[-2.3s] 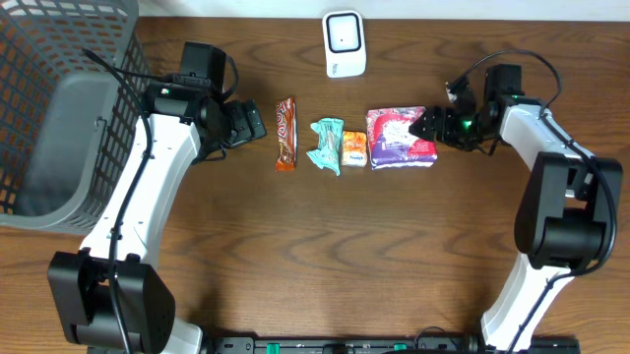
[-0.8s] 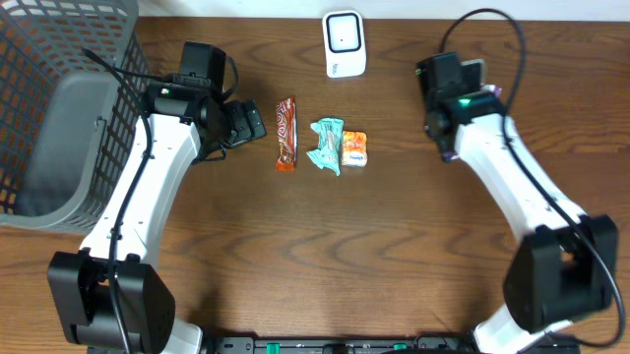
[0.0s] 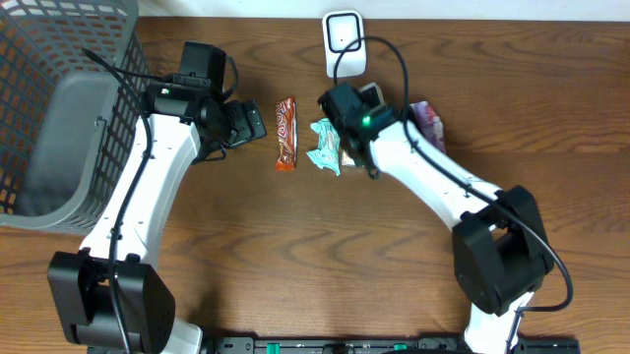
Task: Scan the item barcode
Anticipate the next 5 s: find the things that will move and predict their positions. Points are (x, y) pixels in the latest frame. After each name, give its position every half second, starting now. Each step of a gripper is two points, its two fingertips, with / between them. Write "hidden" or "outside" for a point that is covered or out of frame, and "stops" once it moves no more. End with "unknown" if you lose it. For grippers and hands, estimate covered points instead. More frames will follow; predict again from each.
purple and red packet: (409, 134) (395, 151) stops
right gripper: (386, 124)/(389, 132) (353, 89)/(361, 123) (416, 75)/(415, 108) (436, 110)/(429, 123) (418, 129)/(424, 134) (415, 119)/(421, 125) (410, 116)/(416, 121) (406, 116)/(413, 123) (401, 127)/(408, 134) (399, 131)/(407, 138) (403, 133)/(409, 138)

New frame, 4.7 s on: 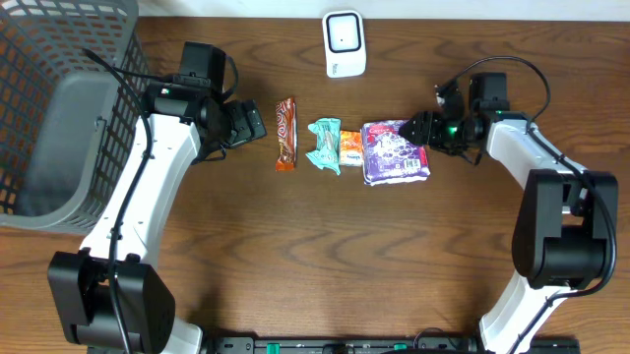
purple and red packet: (395, 151) (393, 151) (417, 148) (416, 146) (407, 149) stops
right gripper: (399, 131)/(407, 138) (406, 134)/(411, 138) (433, 130)/(436, 134) (433, 126)/(436, 132) (419, 126)/(423, 135) (414, 125)/(420, 137) (409, 127)/(418, 140) (398, 131)/(408, 142) (386, 130)/(396, 141) (385, 133)/(396, 145) (377, 133)/(386, 149)

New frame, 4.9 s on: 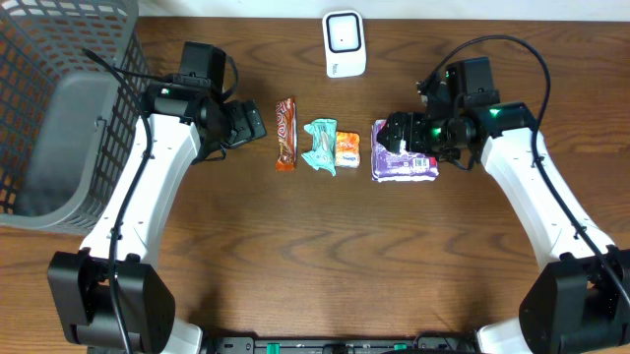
purple and red packet: (405, 150) (405, 150) (405, 150) (405, 150) (405, 150) (405, 150) (398, 130) (396, 112) (396, 113) (404, 135) (433, 137)
right gripper: (377, 136)/(388, 148) (376, 124)/(377, 152) (373, 131)/(376, 157) (374, 135)/(381, 159) (377, 138)/(383, 156) (380, 140)/(385, 151) (382, 116)/(385, 123) (389, 103)/(393, 108) (396, 104)/(401, 108) (407, 121)/(414, 125) (443, 119)/(450, 125)

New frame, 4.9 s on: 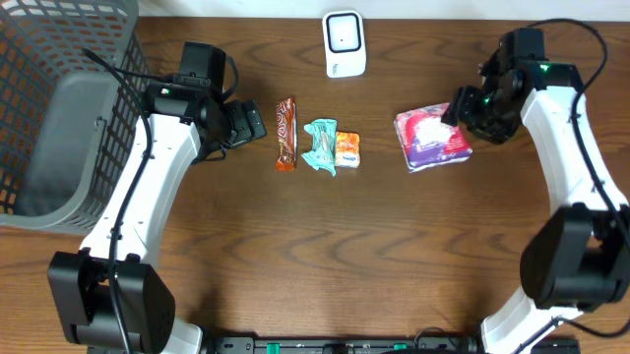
purple and red packet: (433, 137) (433, 137) (433, 137) (430, 137) (424, 136) (417, 136) stops
right gripper: (442, 118)/(450, 124) (448, 121)/(452, 130) (453, 124)/(454, 136) (447, 129)/(448, 142) (430, 134)/(434, 144) (413, 138)/(420, 147) (432, 123)/(439, 132) (437, 120)/(444, 129) (440, 115)/(447, 124) (448, 111)/(451, 122) (447, 107)/(449, 120)

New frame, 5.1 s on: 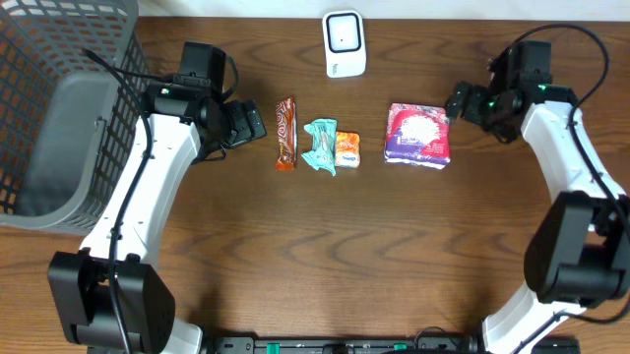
purple and red packet: (417, 136) (417, 136) (413, 135) (403, 112) (388, 49) (362, 32) (350, 23) (373, 29) (471, 38) (538, 52) (569, 80)
right gripper: (446, 106)/(449, 119) (420, 124)/(429, 134) (417, 129)/(422, 133) (408, 106)/(413, 110) (395, 44)/(400, 49) (371, 28)/(374, 34) (360, 15)/(364, 21) (382, 22)/(386, 28) (471, 32)/(474, 38) (539, 42)/(542, 48) (568, 63)/(574, 80)

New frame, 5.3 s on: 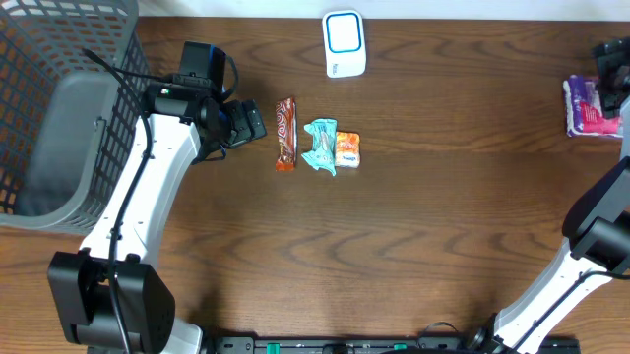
small orange packet: (348, 149) (348, 149) (348, 149) (348, 149) (348, 149) (348, 149) (348, 149) (350, 151) (355, 153) (359, 146) (361, 133)
right gripper: (597, 79)/(605, 111) (539, 29)/(551, 43) (423, 56)/(422, 75) (351, 77)/(349, 106) (323, 96)/(326, 130) (317, 108)/(322, 140) (321, 118)/(328, 146) (329, 129)/(337, 151) (340, 137)/(347, 153) (350, 137)/(355, 147) (356, 129)/(359, 135)

